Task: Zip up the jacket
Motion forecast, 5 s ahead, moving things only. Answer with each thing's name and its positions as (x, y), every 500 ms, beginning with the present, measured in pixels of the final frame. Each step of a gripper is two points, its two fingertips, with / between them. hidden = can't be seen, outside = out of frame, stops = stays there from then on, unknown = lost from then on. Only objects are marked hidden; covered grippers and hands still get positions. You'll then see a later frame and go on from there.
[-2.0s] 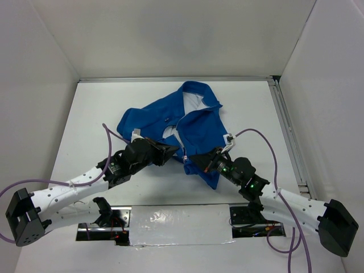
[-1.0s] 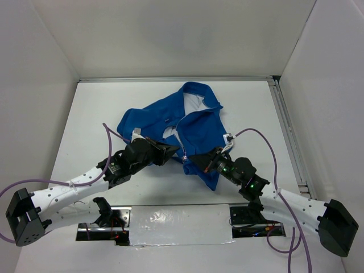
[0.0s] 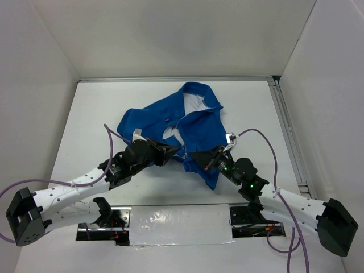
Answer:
blue jacket: (177, 130) (178, 130) (178, 133) (179, 135) (180, 140) (180, 140) (182, 127) stops
robot's left gripper: (179, 148)/(179, 148) (180, 149)/(180, 149) (182, 150)/(182, 150) (176, 161)/(176, 161) (163, 188)/(163, 188) (160, 182)/(160, 182) (157, 166)/(157, 166) (156, 167)/(156, 167) (153, 170)/(153, 170) (153, 172)/(153, 172) (152, 173)/(152, 173)
robot's right gripper: (190, 152)/(191, 152) (191, 153)/(191, 153) (194, 152)/(194, 152) (190, 161)/(191, 161) (173, 184)/(189, 178) (189, 189)/(205, 187) (207, 166)/(223, 171) (182, 164)/(199, 159) (180, 166)/(191, 164) (184, 164)/(190, 163) (186, 164)/(186, 164)

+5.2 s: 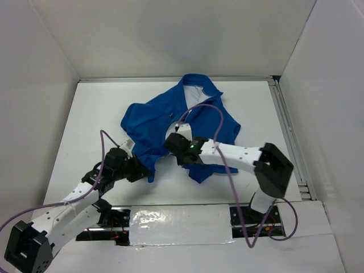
blue jacket: (182, 127) (180, 132) (180, 133) (180, 133) (180, 133) (180, 133) (179, 136) (178, 141) stops
robot's right gripper: (184, 160)/(184, 160) (173, 173)/(173, 173) (166, 177)/(175, 174) (171, 176)/(178, 175) (172, 174)/(174, 173) (176, 174)/(176, 174) (170, 182)/(170, 182) (167, 197)/(173, 191) (169, 197)/(181, 191) (173, 194)/(177, 192) (176, 186)/(176, 186)

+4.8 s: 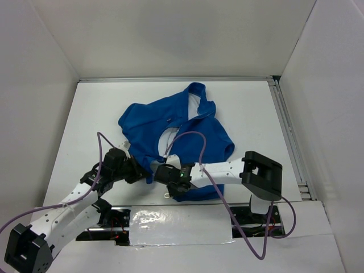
robot's left gripper: (149, 174)/(149, 174) (156, 158)/(156, 158) (162, 139)/(162, 139) (170, 140)/(170, 140) (166, 141)/(166, 141) (167, 132)/(167, 132) (170, 134)/(170, 134) (168, 135)/(168, 135) stops
robot's right gripper: (174, 192)/(174, 192) (173, 160)/(173, 160) (175, 152)/(175, 152) (175, 143)/(175, 143) (179, 130)/(179, 130) (177, 144)/(177, 144) (176, 147)/(176, 147) stops

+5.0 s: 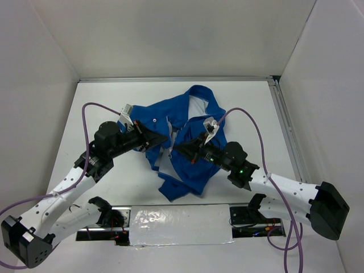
robot's left gripper: (167, 137)/(167, 137) (167, 137)/(167, 137) (167, 138)/(167, 138) (168, 140)/(168, 140) (169, 139)/(169, 139) (171, 143)/(175, 142) (171, 144)/(173, 143) (171, 145)/(171, 145) (171, 148)/(171, 148) (170, 145)/(170, 145) (168, 144)/(168, 144)
robot's right gripper: (174, 146)/(174, 146) (173, 146)/(173, 146) (174, 143)/(174, 143) (175, 141)/(175, 141) (177, 138)/(177, 138) (176, 141)/(176, 141) (177, 139)/(177, 139) (176, 138)/(176, 138) (174, 140)/(174, 140) (174, 150)/(184, 143) (166, 166)/(171, 160)

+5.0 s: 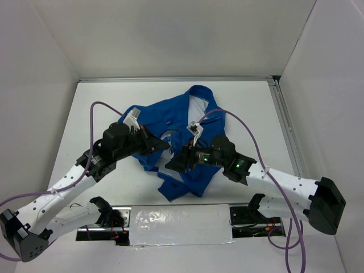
robot's left gripper: (168, 144)/(168, 144) (166, 144)/(166, 144) (166, 144)/(166, 144) (166, 143)/(166, 143) (166, 144)/(166, 144) (166, 144)/(166, 144) (167, 150)/(167, 150) (164, 155)/(164, 155) (161, 168)/(161, 168) (157, 183)/(157, 183) (160, 183)/(160, 183)
robot's right gripper: (165, 165)/(170, 160) (162, 159)/(168, 154) (162, 159)/(167, 152) (164, 159)/(167, 153) (164, 155)/(166, 153) (165, 153)/(165, 153) (168, 153)/(168, 153) (167, 156)/(167, 156) (169, 153)/(169, 153) (176, 128)/(176, 128) (202, 68)/(202, 68)

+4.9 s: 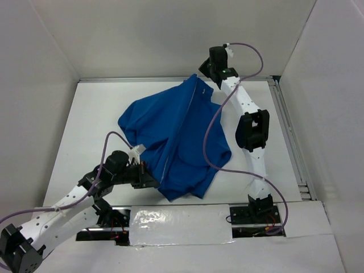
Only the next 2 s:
robot's left gripper: (159, 185)/(159, 185) (150, 177)/(159, 174) (130, 152)/(144, 142) (131, 146)/(146, 137) (130, 124)/(130, 124)
robot's right gripper: (201, 68)/(201, 68) (198, 57)/(204, 60) (216, 58)/(232, 67) (215, 115)/(232, 123) (220, 126)/(220, 127)

